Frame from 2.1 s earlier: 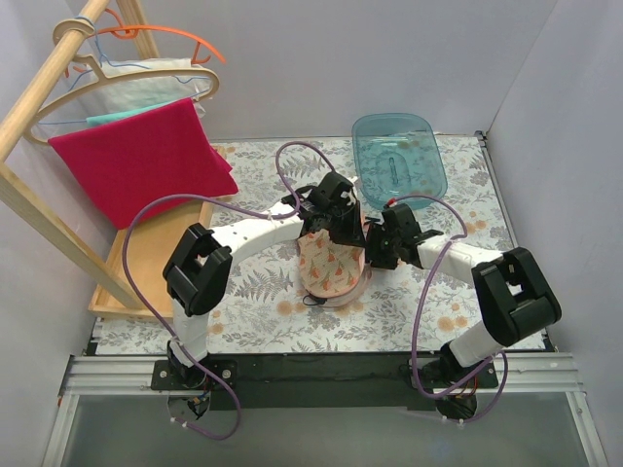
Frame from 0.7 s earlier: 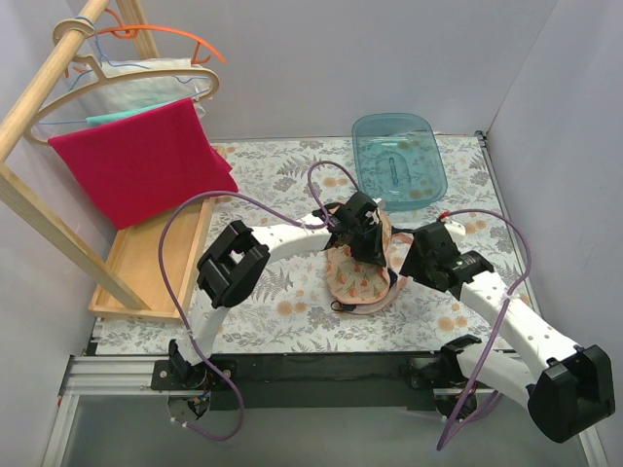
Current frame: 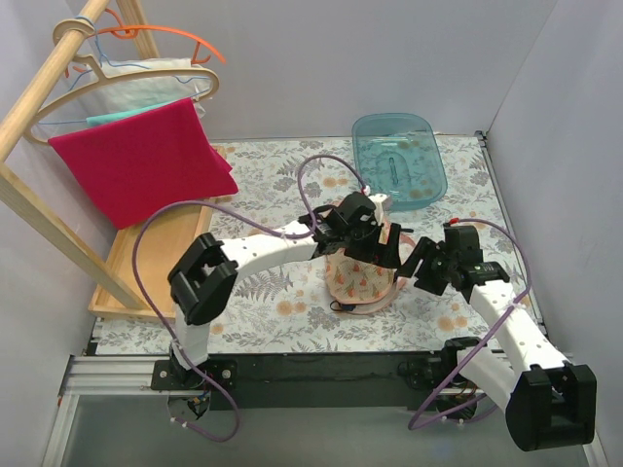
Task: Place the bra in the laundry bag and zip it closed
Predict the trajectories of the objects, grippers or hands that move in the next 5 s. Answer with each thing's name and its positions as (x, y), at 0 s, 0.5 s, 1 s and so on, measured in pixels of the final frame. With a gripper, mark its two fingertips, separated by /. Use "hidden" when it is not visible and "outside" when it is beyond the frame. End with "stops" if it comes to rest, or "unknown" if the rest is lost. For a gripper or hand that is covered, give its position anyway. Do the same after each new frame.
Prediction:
peach floral mesh laundry bag: (362, 257) (361, 256) (360, 256) (360, 256) (341, 268) (326, 263) (325, 261) (324, 261) (324, 261) (322, 256) (327, 257)
left gripper: (400, 268)/(373, 264) (357, 240)/(337, 252) (344, 246)/(324, 258) (339, 251)/(318, 261) (330, 247)/(307, 257) (305, 234)/(284, 244) (300, 234)/(278, 244) (301, 234)/(279, 244) (304, 236)/(281, 244) (303, 236)/(281, 245) (297, 234)/(276, 242)
right gripper: (396, 274)/(415, 285) (386, 282)/(404, 292) (384, 286)/(396, 293) (384, 288)/(388, 291) (375, 289)/(379, 291) (365, 270)/(377, 267) (368, 266)/(388, 268) (365, 276)/(385, 285) (364, 281)/(379, 291) (371, 268)/(375, 271) (379, 259)/(383, 259)

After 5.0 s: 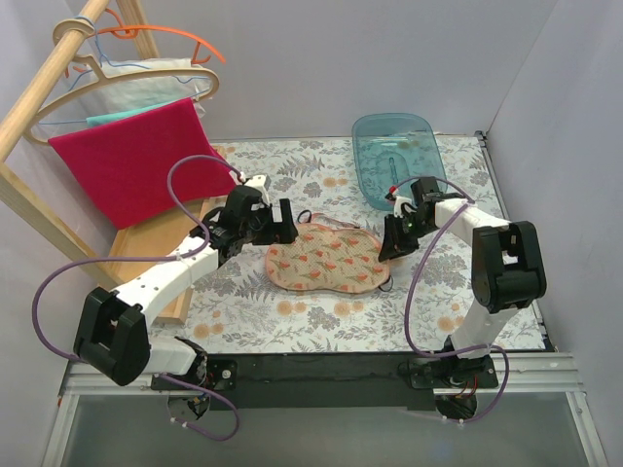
peach floral mesh laundry bag: (327, 257) (328, 256) (328, 256) (326, 258) (330, 264) (337, 271) (339, 273) (339, 274) (339, 275) stops
left gripper: (297, 234)/(275, 242) (299, 232)/(276, 237) (304, 240)/(279, 243) (299, 248)/(279, 252) (299, 251)/(279, 258) (301, 253)/(279, 263) (313, 255)/(289, 264) (326, 259)/(301, 265) (332, 266)/(305, 269) (338, 269)/(309, 271) (328, 251)/(301, 259)
right gripper: (379, 260)/(383, 260) (379, 244)/(396, 242) (386, 258)/(407, 259) (374, 287)/(391, 291) (369, 293)/(384, 298) (366, 291)/(381, 296) (365, 291)/(381, 296) (365, 292)/(381, 297) (362, 295)/(378, 300) (353, 301)/(369, 305) (351, 300)/(369, 305)

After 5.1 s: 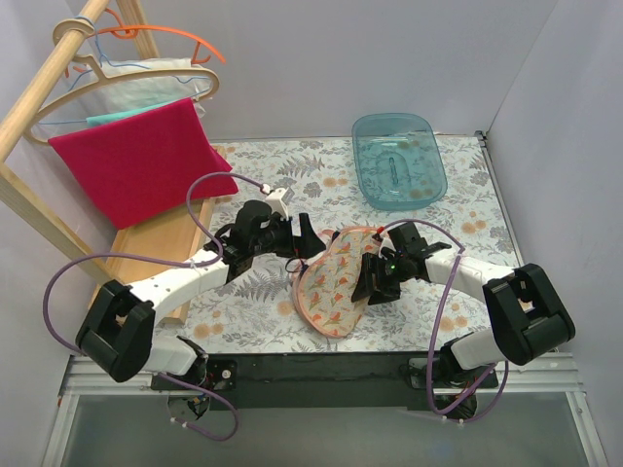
left gripper: (326, 247)/(299, 257) (322, 265)/(295, 271) (328, 274)/(299, 275) (337, 284)/(307, 280) (343, 286)/(310, 281) (338, 279)/(306, 277) (326, 271)/(298, 274) (316, 268)/(293, 274) (323, 271)/(297, 276) (330, 278)/(301, 279) (330, 284)/(304, 283)

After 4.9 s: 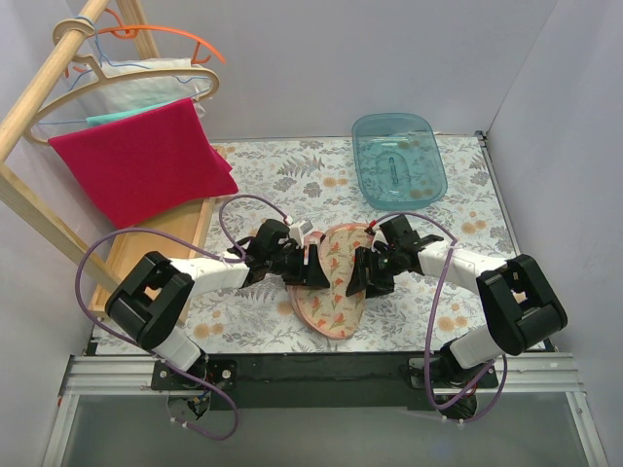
left gripper: (330, 286)/(305, 284) (329, 278)/(302, 279) (320, 280)/(294, 282) (315, 283)/(292, 286) (307, 281)/(300, 284) (307, 282)/(303, 284) (310, 280)/(306, 282) (314, 282)/(303, 282) (313, 288)/(295, 288) (314, 299)/(292, 297) (317, 298)/(295, 298)

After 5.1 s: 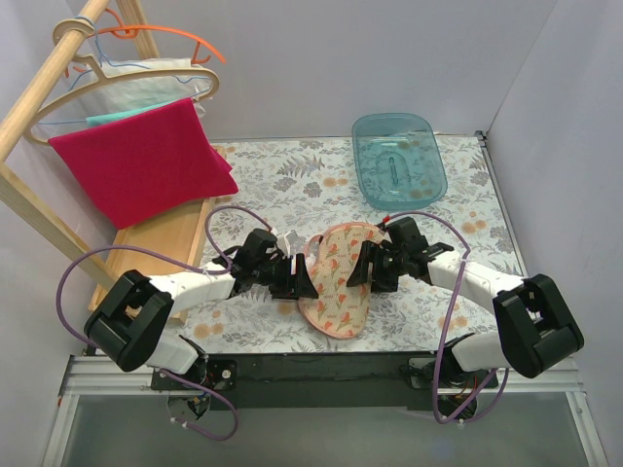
peach floral mesh laundry bag: (340, 278) (342, 277) (343, 268) (337, 254) stops
left gripper: (318, 297)/(296, 298) (312, 294)/(307, 296) (311, 276)/(307, 278) (303, 267)/(300, 269) (304, 267)/(301, 269) (304, 267)/(301, 268) (304, 267)/(301, 269) (304, 270)/(301, 270) (304, 270)/(301, 270) (303, 271)/(300, 272) (303, 259)/(294, 260)
right gripper: (347, 286)/(371, 292) (347, 285)/(371, 291) (349, 276)/(373, 282) (349, 276)/(371, 282) (353, 262)/(372, 268) (351, 257)/(369, 264) (346, 254)/(366, 261) (339, 251)/(360, 260) (336, 252)/(361, 263) (332, 252)/(357, 260) (339, 255)/(360, 264)

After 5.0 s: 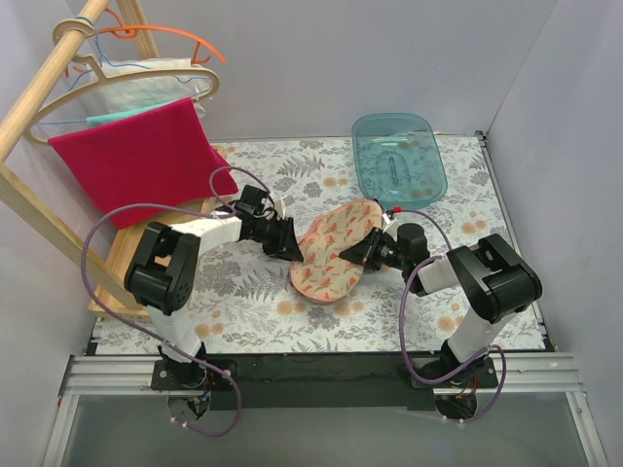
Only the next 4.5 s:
peach floral mesh laundry bag: (335, 251) (338, 251) (342, 249) (341, 251) (341, 252) (347, 253) (351, 253) (348, 253) (344, 252) (339, 243)
left gripper: (304, 260)/(296, 261) (301, 257)/(284, 262) (308, 264)/(290, 274) (309, 272)/(294, 281) (311, 275)/(304, 279) (316, 271)/(312, 274) (320, 269)/(316, 270) (317, 272)/(314, 273) (315, 274)/(309, 276) (311, 271)/(294, 278)
right gripper: (339, 255)/(359, 264) (341, 255)/(362, 264) (343, 253)/(363, 262) (342, 251)/(363, 261) (341, 251)/(363, 261) (342, 260)/(366, 271) (344, 270)/(368, 281) (345, 273)/(367, 280) (343, 272)/(365, 277) (335, 261)/(355, 267)

